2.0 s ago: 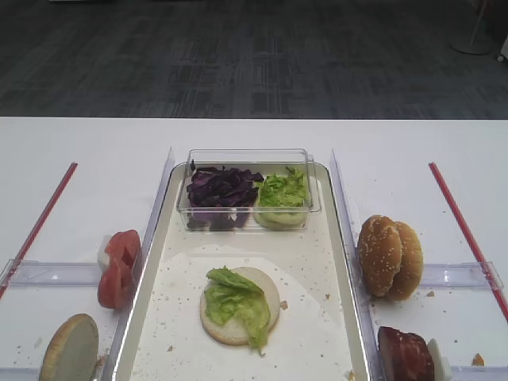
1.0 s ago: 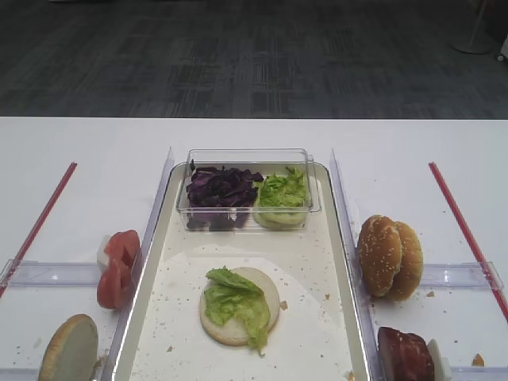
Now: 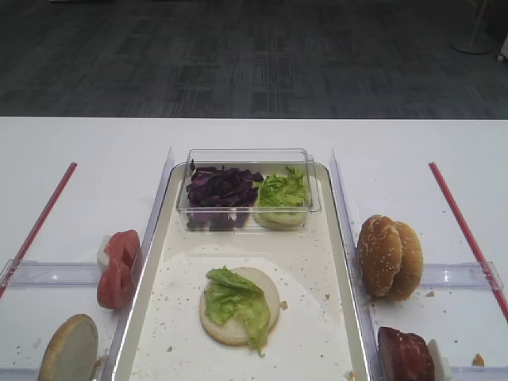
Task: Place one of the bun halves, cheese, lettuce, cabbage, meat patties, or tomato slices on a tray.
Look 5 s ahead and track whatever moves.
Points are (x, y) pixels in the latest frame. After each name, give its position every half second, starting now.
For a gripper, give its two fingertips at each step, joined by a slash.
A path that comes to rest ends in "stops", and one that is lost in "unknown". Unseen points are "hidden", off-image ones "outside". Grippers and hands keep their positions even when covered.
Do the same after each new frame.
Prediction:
robot's left gripper: outside outside/(22, 223) (7, 240)/(51, 239) (13, 233)/(56, 231) (45, 235)/(87, 236) (94, 252)/(133, 256) (110, 261)/(148, 264) (122, 256)/(156, 259) (125, 263)/(156, 266) (120, 262)/(143, 265) (118, 261)/(130, 263)

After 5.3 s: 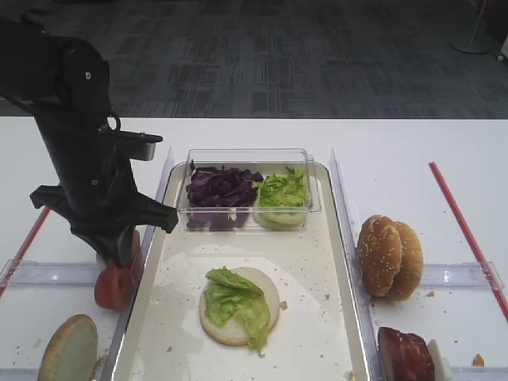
red tomato slice: (122, 265) (123, 257) (123, 248) (124, 238) (135, 232) (175, 221) (209, 213) (226, 219) (231, 255) (236, 276) (241, 291)
robot's left gripper: (119, 261)/(123, 261) (120, 261)/(121, 261) (122, 248)/(123, 248) (122, 227)/(124, 228) (123, 221)/(125, 221) (168, 207)/(170, 207) (210, 198)/(211, 198) (216, 217)/(217, 217) (221, 262)/(222, 262) (229, 258)/(230, 258) (238, 279)/(239, 279)

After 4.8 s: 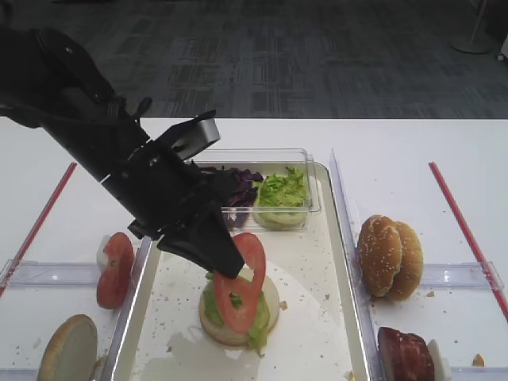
red tomato slice: (240, 283) (244, 300) (243, 296) (241, 288) (240, 281) (240, 284) (240, 283) (240, 284) (236, 287) (232, 290) (229, 291)
robot's left gripper: (235, 271)/(236, 271) (241, 288)/(242, 288) (243, 294)/(244, 294) (247, 280)/(248, 280) (236, 271)/(237, 271) (237, 276)/(238, 275) (237, 275)/(238, 275) (237, 276)/(238, 275) (232, 278)/(243, 274) (226, 280)/(250, 271) (221, 281)/(256, 268)

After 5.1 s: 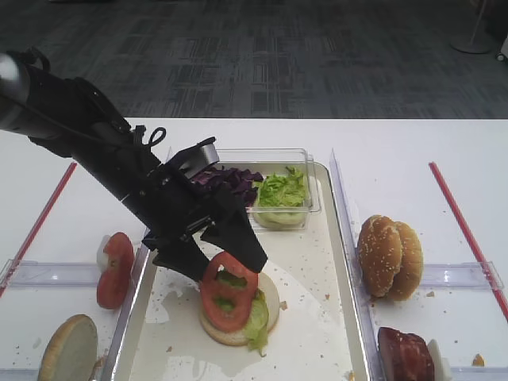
robot's left gripper: (221, 282)/(257, 268) (219, 282)/(256, 270) (206, 273)/(243, 269) (201, 243)/(240, 259) (170, 219)/(209, 244) (164, 215)/(203, 241) (117, 197)/(159, 218) (52, 187)/(99, 198) (32, 188)/(81, 193) (42, 190)/(91, 193) (24, 170)/(76, 173)

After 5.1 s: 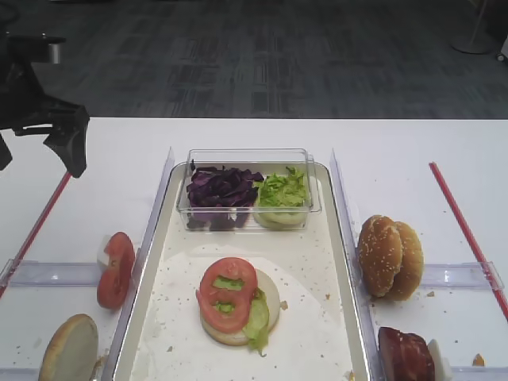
robot's left gripper: (17, 167)/(71, 169) outside/(14, 200) outside outside outside outside stops

